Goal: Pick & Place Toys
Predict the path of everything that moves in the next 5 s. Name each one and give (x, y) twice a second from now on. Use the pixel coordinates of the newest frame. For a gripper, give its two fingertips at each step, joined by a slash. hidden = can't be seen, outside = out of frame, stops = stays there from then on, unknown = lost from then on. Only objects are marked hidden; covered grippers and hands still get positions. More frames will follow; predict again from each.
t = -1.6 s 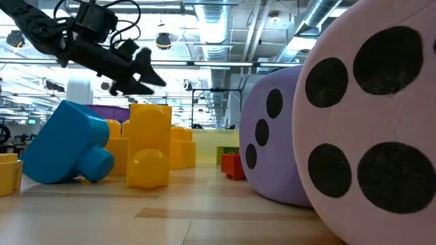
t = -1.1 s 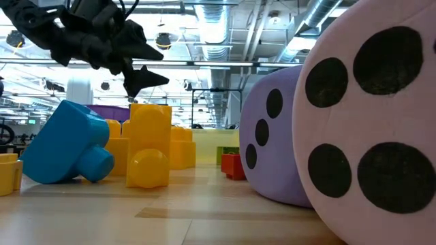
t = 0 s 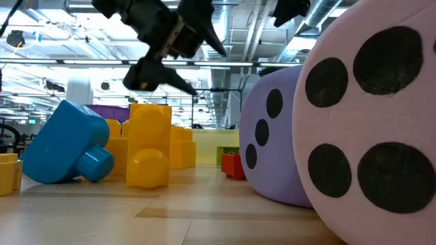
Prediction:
small yellow block: (179, 148) (179, 148) (179, 148) (179, 148) (179, 148) (179, 148) (178, 148) (178, 148) (190, 142) (211, 132) (183, 79)
robot's left gripper: (199, 95)/(226, 59) (153, 103)/(183, 75) (153, 121)/(183, 101) (166, 131)/(196, 114) (163, 139)/(192, 127) (166, 138)/(195, 128) (173, 136)/(201, 125) (160, 166)/(191, 160) (160, 164)/(187, 157) (209, 140)/(221, 133) (190, 78)/(199, 73)

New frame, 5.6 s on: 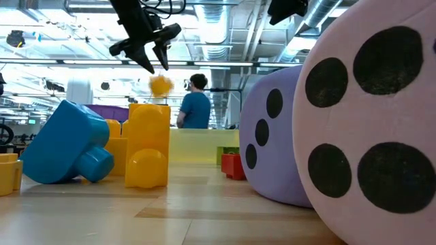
small yellow block: (161, 86) hidden hidden hidden hidden hidden hidden (141, 146) stops
yellow two-stud block: (149, 146) (149, 146) (149, 146) (150, 146) (159, 146) (168, 146) (184, 156) (198, 165) stops
blue block: (67, 144) (67, 144) (67, 144) (67, 144) (67, 144) (67, 144) (50, 144) (32, 143) stops
robot's left gripper: (155, 73)/(167, 70) (161, 77)/(178, 68) (161, 30)/outside (141, 50)/(116, 16) (161, 117)/(144, 106) (158, 128)/(150, 117) (145, 134)/(132, 129) (133, 143)/(126, 144) (92, 134)/(69, 123) (62, 132)/(20, 113) (31, 157)/outside
robot's right gripper: (268, 22)/(270, 31) (271, 16)/(272, 26) outside outside outside outside outside outside stops

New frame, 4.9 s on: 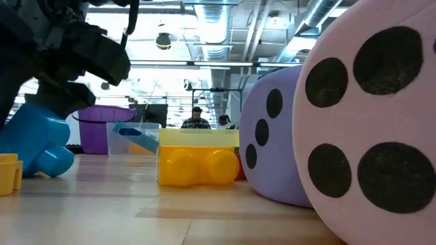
blue block: (32, 143) (37, 144) (102, 99) (158, 46) (162, 72) (153, 118) (149, 137) (148, 138) (148, 139) (148, 140) hidden
robot's left gripper: (32, 155)/outside (57, 152)/(34, 141) (131, 99)/(119, 85) (176, 34)/(182, 30) (159, 45)/(166, 44) (153, 64)/(164, 64) (179, 62)/(188, 46) (190, 5)/outside (163, 72)/(154, 3) (172, 119)/(172, 79) (180, 115)/(188, 82)

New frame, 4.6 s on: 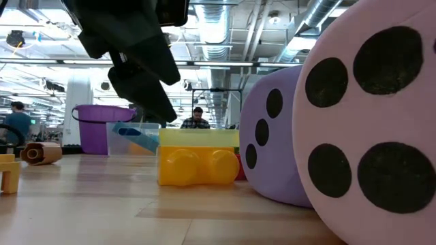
yellow two-stud block: (198, 165) (198, 165) (198, 165) (193, 138) (184, 93) (176, 48) (169, 57) (163, 102) (160, 129) stops
purple foam die: (300, 136) (300, 136) (300, 136) (304, 136) (312, 136) (320, 136) stops
pink foam die: (385, 122) (385, 122) (385, 122) (391, 122) (401, 122) (411, 122) (416, 122) stops
robot's left gripper: (174, 118)/(177, 80) (181, 118)/(188, 85) (181, 169)/(195, 154) (185, 177)/(201, 171) (192, 168)/(207, 152) (191, 38)/(202, 11) (142, 42)/(158, 37) (137, 64)/(154, 62) (159, 62)/(170, 39) (91, 44)/(81, 6) (66, 77)/(47, 60)

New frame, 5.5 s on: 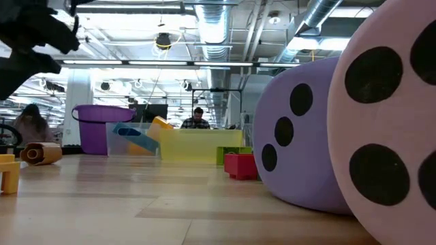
wide yellow block: hidden hidden hidden hidden (46, 111) (110, 90) (153, 81) (153, 88) (148, 127) stops
robot's left gripper: outside outside outside outside (23, 132)/(7, 121) (151, 80)/(153, 71) (175, 62)/(180, 58) (158, 78)/(165, 76) (161, 80)/(178, 69) (189, 38)/outside (220, 33)/outside

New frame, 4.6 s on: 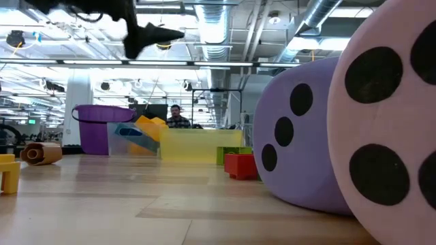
green block: (234, 157) (234, 157) (234, 157) (234, 157) (234, 157) (231, 157) (228, 158) (226, 145) (237, 43) (233, 6) (226, 32)
robot's left gripper: (185, 34)/outside (231, 41)/(248, 11) (232, 94)/(238, 79) (229, 106)/(225, 98) (237, 143)/(231, 143) (238, 156)/(231, 159) (238, 159)/(230, 163) (234, 154)/(231, 155) (251, 35)/(250, 31) outside (222, 41)/(226, 39)

